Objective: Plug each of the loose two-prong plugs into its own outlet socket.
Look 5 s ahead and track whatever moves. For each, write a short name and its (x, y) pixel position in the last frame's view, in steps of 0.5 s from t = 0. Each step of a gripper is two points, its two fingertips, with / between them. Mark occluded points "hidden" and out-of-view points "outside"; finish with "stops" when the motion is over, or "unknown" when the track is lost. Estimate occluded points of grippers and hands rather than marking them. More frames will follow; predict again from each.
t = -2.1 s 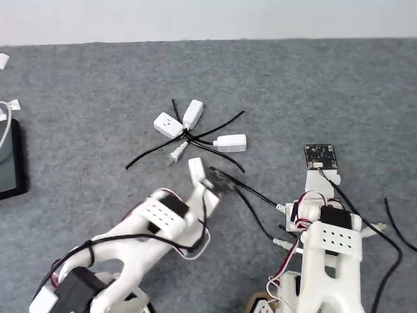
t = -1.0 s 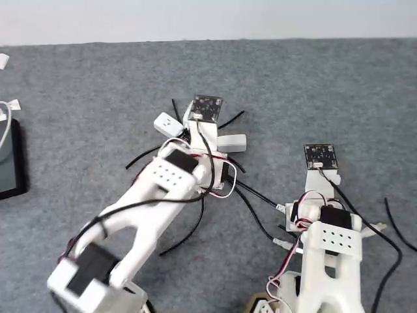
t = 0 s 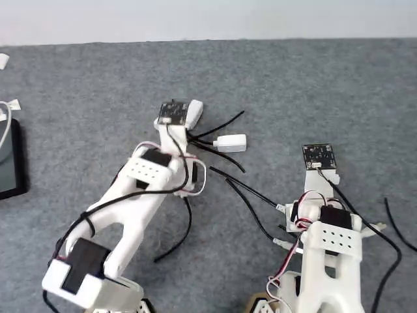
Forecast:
white two-prong plug with curved black cord: (343, 240) (343, 240) (343, 240) (343, 240) (343, 240) (343, 240) (347, 244) (351, 248) (352, 260) (375, 254) (396, 263)
right gripper: (304, 210)/(315, 210) (304, 210)/(315, 210) (319, 212)/(331, 212) (333, 218)/(347, 218) (340, 225)/(355, 228) (347, 232)/(364, 238) (355, 233)/(370, 238) (363, 234)/(377, 239) (367, 236)/(379, 240) (387, 240)/(399, 245) outside

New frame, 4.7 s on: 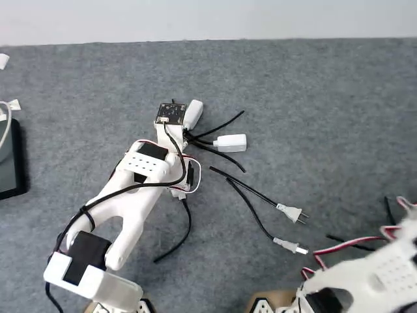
white two-prong plug with curved black cord: (390, 250) (401, 271) (412, 293) hidden hidden hidden hidden hidden hidden (355, 215) (356, 216)
black cord: (397, 231) (398, 238) (399, 245) (399, 246) (399, 246) (399, 246) (399, 246) hidden hidden (399, 246) (399, 246)
right gripper: (404, 246)/(415, 252) outside outside outside outside (367, 297)/(375, 288) (367, 293)/(376, 285) (377, 269)/(386, 264) (362, 226)/(373, 225) (339, 196)/(351, 196) (342, 194)/(355, 193)

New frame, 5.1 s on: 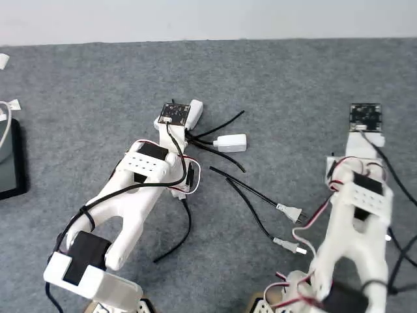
white two-prong plug with curved black cord: (356, 217) (358, 213) (356, 218) (354, 217) (354, 217) (355, 215) (358, 213) (362, 210) (362, 206) (347, 207) (325, 188)
left gripper: (168, 182)/(185, 183) (168, 182)/(185, 183) (168, 182)/(185, 183) (168, 182)/(185, 183) (168, 182)/(185, 183) (168, 182)/(185, 183) (168, 182)/(185, 183) (168, 182)/(185, 183) (168, 182)/(185, 183) (166, 191)/(182, 194) (159, 196)/(174, 199)
right gripper: (343, 193)/(356, 192) (364, 220)/(381, 219) (356, 230)/(374, 228) (357, 229)/(374, 228) (354, 230)/(371, 226) (353, 230)/(368, 223) (357, 227)/(369, 220) (360, 223)/(371, 218) (354, 220)/(366, 221) (339, 222)/(351, 221) (320, 199)/(332, 198)

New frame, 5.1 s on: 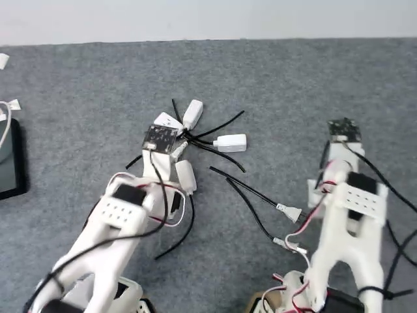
white outlet socket with black cord: (187, 197) (187, 197) (180, 204) (167, 215) (166, 220) (168, 222) (170, 220) (174, 217) (175, 217) (177, 216) (181, 212)
white two-prong plug with curved black cord: (321, 185) (300, 178) (290, 176) (288, 175) (243, 151) (242, 154) (247, 154) (229, 173) (220, 186) (217, 196) (227, 198)
left gripper: (158, 197)/(173, 200) (171, 187)/(196, 190) (169, 187)/(193, 190) (156, 194)/(173, 196) (152, 200)/(168, 202) (152, 202)/(168, 205) (156, 198)/(171, 202) (160, 194)/(175, 199) (162, 198)/(177, 204) (164, 203)/(179, 211) (169, 209)/(183, 215)
right gripper: (317, 195)/(328, 194) (296, 188)/(307, 187) (287, 186)/(298, 184) (285, 185)/(296, 184) (237, 164)/(249, 161) (235, 169)/(248, 166) (239, 168)/(252, 166) (225, 187)/(238, 182) (218, 197)/(231, 190) (214, 202)/(227, 195) (219, 199)/(232, 192)

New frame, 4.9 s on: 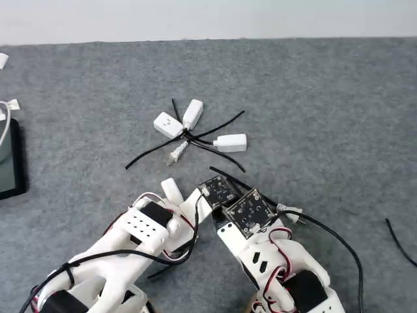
white outlet socket with black cord: (182, 211) (178, 215) (187, 206) (186, 206) (184, 207) (176, 210) (171, 213) (169, 208) (165, 205) (165, 205) (161, 210)
white two-prong plug with curved black cord: (221, 201) (251, 186) (274, 181) (273, 179) (272, 177) stops
left gripper: (170, 211)/(184, 217) (164, 200)/(180, 207) (169, 187)/(186, 190) (169, 186)/(186, 189) (168, 185)/(186, 188) (153, 193)/(175, 195) (145, 196)/(169, 198) (145, 193)/(164, 194) (125, 204)/(141, 203) (139, 197)/(157, 198) (142, 195)/(161, 196)
right gripper: (214, 203)/(227, 196) (238, 185)/(251, 180) (262, 179)/(275, 178) (261, 179)/(274, 178) stops

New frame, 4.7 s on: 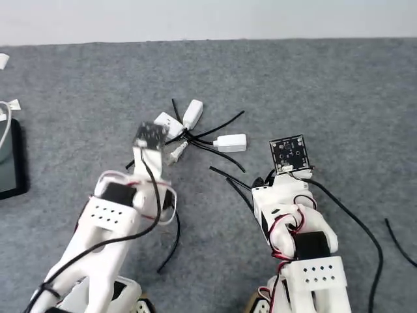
white outlet socket with black cord: (165, 205) (159, 213) (154, 220) (153, 222) (152, 225) (160, 221) (175, 214) (190, 208) (195, 205) (193, 205) (187, 206)
white two-prong plug with curved black cord: (270, 177) (270, 177) (269, 177) (267, 178) (265, 178) (270, 179) (280, 180) (290, 181) stops
left gripper: (145, 194)/(164, 196) (140, 196)/(158, 197) (134, 200)/(154, 199) (127, 206)/(154, 205) (120, 213)/(155, 210) (132, 206)/(166, 204) (155, 191)/(184, 190) (179, 176)/(202, 176) (191, 168)/(222, 168) (194, 176)/(226, 181) (188, 183)/(213, 189)
right gripper: (258, 179)/(271, 177) (258, 179)/(271, 177) (258, 179)/(271, 177) (256, 179)/(269, 178) (254, 180)/(267, 178) (259, 180)/(272, 179) (269, 181)/(282, 179) (279, 181)/(292, 180) stops

